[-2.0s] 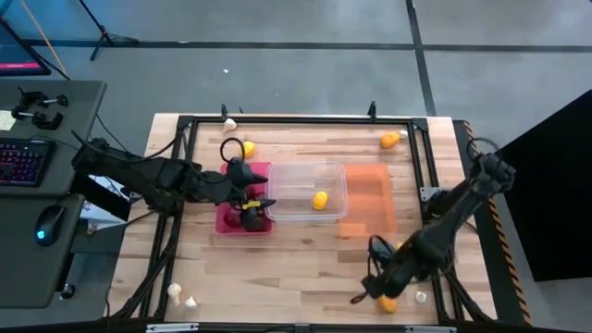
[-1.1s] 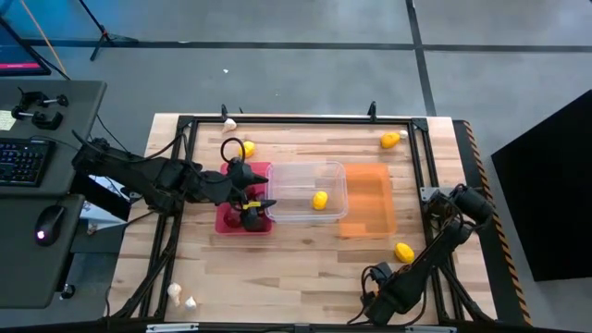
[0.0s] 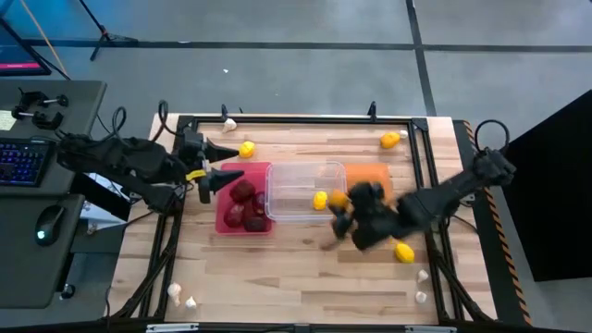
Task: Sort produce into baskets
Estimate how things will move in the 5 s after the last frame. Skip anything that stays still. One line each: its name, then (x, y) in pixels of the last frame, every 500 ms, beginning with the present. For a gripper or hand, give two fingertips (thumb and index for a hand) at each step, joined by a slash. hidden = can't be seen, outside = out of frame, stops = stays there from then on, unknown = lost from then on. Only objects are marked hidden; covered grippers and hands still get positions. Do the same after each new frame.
orange mango: (339, 200) (317, 199) (295, 198) (285, 199) stops
yellow lemon: (404, 253) (404, 253) (404, 253) (403, 252) (400, 250) (398, 249) (395, 252) (371, 233) (326, 192) (307, 187) (308, 191)
small yellow lemon: (320, 200) hidden hidden hidden hidden (310, 193) (310, 193) (310, 193) (310, 193) hidden (297, 208)
robot's left gripper: (240, 154)/(244, 172) (255, 193)/(258, 213) (255, 196)/(259, 216) (254, 191)/(259, 212) (256, 185)/(262, 205) (257, 184)/(263, 204) (257, 183)/(263, 202) (251, 162)/(257, 182) (236, 140)/(241, 159) (248, 164)/(254, 185) (261, 119)/(275, 132)
robot's right gripper: (331, 203)/(342, 195) (306, 184)/(315, 174) (303, 191)/(315, 178) (330, 207)/(343, 189) (386, 265)/(401, 247) (393, 259)/(410, 245) (395, 264)/(408, 253) (367, 250)/(370, 247) (325, 187)/(329, 184) (305, 192)/(315, 187) (314, 172)/(324, 161)

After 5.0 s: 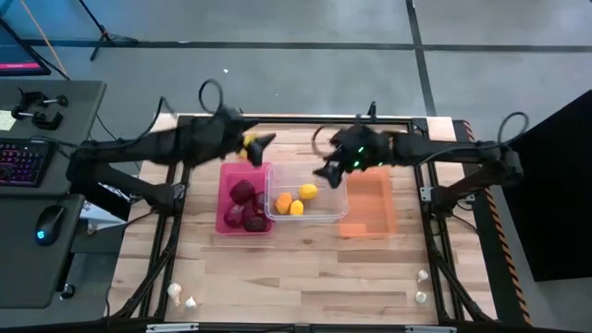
yellow lemon: (246, 149) (246, 149) (246, 148) (246, 148) (260, 169) (274, 190) (289, 211) stops
robot's left gripper: (261, 119)/(275, 132) (240, 128)/(256, 134) (240, 146)/(254, 154) (244, 147)/(251, 152) (264, 140)/(269, 147) (287, 182)/(291, 192) (285, 156)/(290, 170) (255, 128)/(264, 140) stops
robot's right gripper: (314, 172)/(324, 161) (322, 149)/(332, 138) (319, 149)/(332, 141) (319, 150)/(332, 140) (330, 158)/(342, 144) (330, 155)/(342, 142) (351, 143)/(366, 129) (377, 132)/(394, 136) (381, 137)/(397, 144) (381, 141)/(396, 146) (381, 140)/(392, 141)

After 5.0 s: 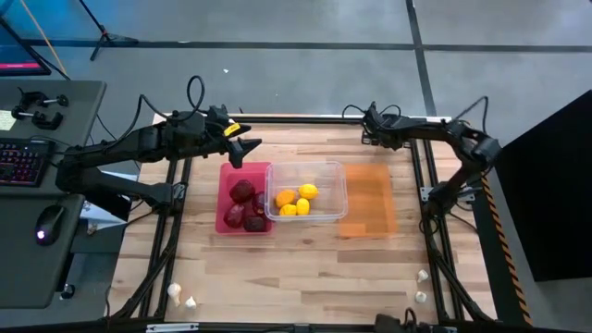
small yellow lemon: (302, 207) (302, 207) (304, 208) (307, 209) (312, 209) (321, 207) stops
orange mango: hidden hidden (322, 176) (313, 193) (305, 207) stops
robot's left gripper: (251, 128)/(261, 140) (248, 121)/(259, 134) (252, 126)/(260, 143) (254, 138)/(262, 152) (267, 165)/(273, 176) (277, 188)/(284, 199) (268, 169)/(272, 183) (265, 160)/(269, 175) stops
robot's right gripper: (381, 140)/(392, 141) (331, 154)/(338, 150) (320, 180)/(327, 176) (318, 179)/(326, 175) (319, 194)/(325, 184) (347, 249)/(349, 234) (380, 297)/(399, 290) (404, 298)/(425, 288) (410, 302)/(429, 291) (415, 301)/(423, 296) (409, 306)/(416, 302)

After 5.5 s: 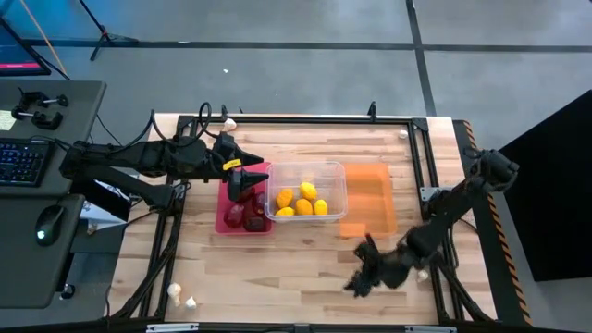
small white garlic bulb: hidden (314, 219) (365, 187) (372, 186) (367, 193) (363, 199) stops
robot's left gripper: (264, 161)/(268, 175) (264, 162)/(268, 176) (264, 162)/(268, 176) (263, 167)/(268, 181) (262, 172)/(266, 187) (262, 173)/(266, 188) stops
robot's right gripper: (346, 288)/(348, 286) (314, 221)/(314, 218) (368, 185)/(371, 183) (372, 180)/(376, 178) (368, 185)/(380, 181) (369, 218)/(386, 209) (396, 269)/(412, 254) (416, 285)/(428, 269) (421, 289)/(429, 274) (420, 286)/(426, 276) (413, 288)/(413, 287)

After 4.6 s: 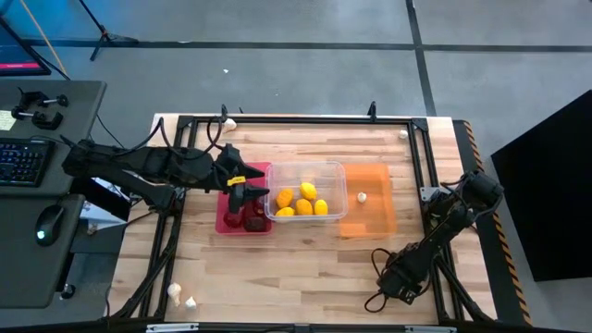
large white garlic bulb: (229, 125) (229, 125) (229, 125) (229, 125) (229, 125) (229, 125) (229, 125) hidden hidden (238, 146) hidden
human hand on the left: outside outside outside outside outside outside (218, 315)/(196, 314) (222, 321)/(204, 322) (225, 325)/(208, 327) outside outside
robot's left gripper: (265, 176)/(269, 191) (265, 176)/(270, 191) (269, 170)/(272, 185) (271, 174)/(275, 185) (266, 142)/(279, 146) (228, 110)/(243, 113) (223, 119)/(238, 122) (225, 124)/(239, 128) (231, 129)/(245, 134) (226, 128)/(240, 134) (231, 140)/(246, 143)
robot's right gripper: (420, 286)/(425, 278) (410, 287)/(410, 286) (377, 222)/(379, 221) (371, 206)/(381, 202) (347, 194)/(355, 188) (350, 170)/(360, 168) (353, 166)/(364, 165) (357, 172)/(369, 168) stops

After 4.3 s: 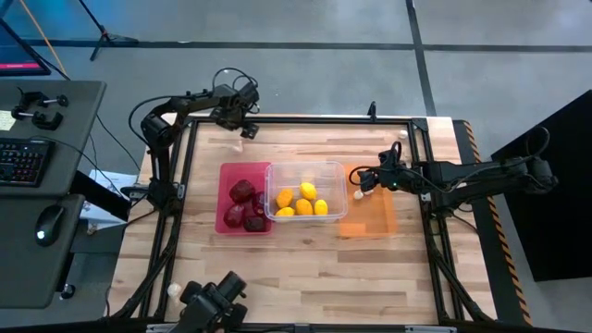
large white garlic bulb: (238, 146) hidden hidden hidden (291, 120) (317, 142) (359, 179) (366, 204) (371, 222) (382, 227) (383, 227)
robot's left gripper: (229, 129)/(243, 135) (230, 130)/(245, 134) (231, 148)/(246, 151) (236, 148)/(244, 149) (269, 98)/(274, 100) (331, 171)/(333, 176) (368, 189)/(370, 195) (367, 186)/(372, 194) (358, 182)/(363, 195) (302, 174)/(309, 191) (240, 265)/(244, 281)
robot's right gripper: (358, 172)/(370, 169) (359, 173)/(371, 169) (360, 173)/(372, 169) (360, 174)/(372, 169) (352, 154)/(360, 154) (384, 126)/(384, 122) (382, 135)/(382, 128) (380, 136)/(381, 129) (375, 139)/(376, 132) (363, 155)/(367, 148) (349, 171)/(354, 164)

